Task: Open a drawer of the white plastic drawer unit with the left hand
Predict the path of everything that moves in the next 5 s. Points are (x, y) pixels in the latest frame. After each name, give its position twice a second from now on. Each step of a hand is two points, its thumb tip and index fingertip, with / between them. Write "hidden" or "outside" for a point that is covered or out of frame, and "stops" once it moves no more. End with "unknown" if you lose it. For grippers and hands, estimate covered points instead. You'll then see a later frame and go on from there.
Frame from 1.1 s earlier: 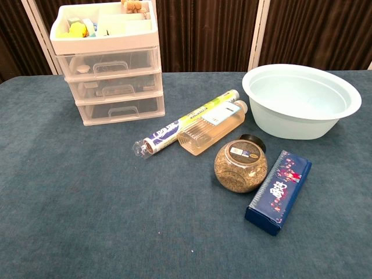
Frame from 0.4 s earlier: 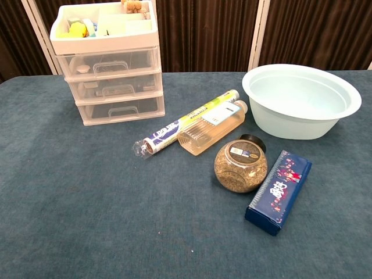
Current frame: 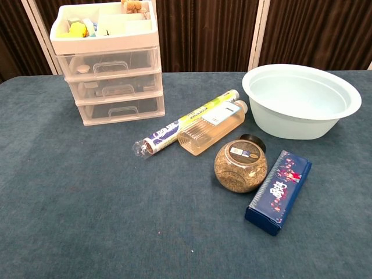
white plastic drawer unit: (110, 61) (110, 61) (110, 61) (110, 61) (110, 61) (110, 61) (111, 61) (116, 62) stops
clear plastic drawer: (109, 60) (109, 60) (109, 60) (109, 60) (109, 60) (109, 60) (111, 61) (117, 63) (123, 69) (123, 73) (123, 73)
left robot hand: outside (21, 100)/(34, 85) (105, 91)/(114, 80) (109, 82)/(112, 69) (122, 84)/(123, 72) (123, 82)/(124, 71) (127, 81)/(132, 73) (132, 82)/(140, 75) (138, 88)/(147, 81) (131, 101)/(139, 90) (126, 94)/(144, 82)

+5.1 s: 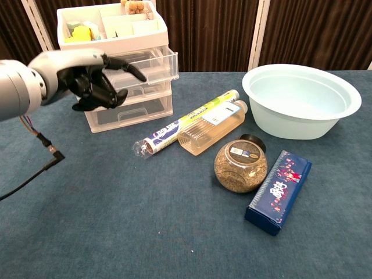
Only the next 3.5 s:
clear plastic drawer: (123, 73) (123, 73) (123, 73) (130, 75) (138, 82) (141, 80) (140, 80) (139, 83)
left robot hand: (125, 92)/(145, 80) (105, 56)/(124, 42) (87, 73)/(102, 63) (103, 84)/(119, 76) (122, 95)/(140, 87) (131, 90)/(149, 80) (83, 108)/(106, 65) outside

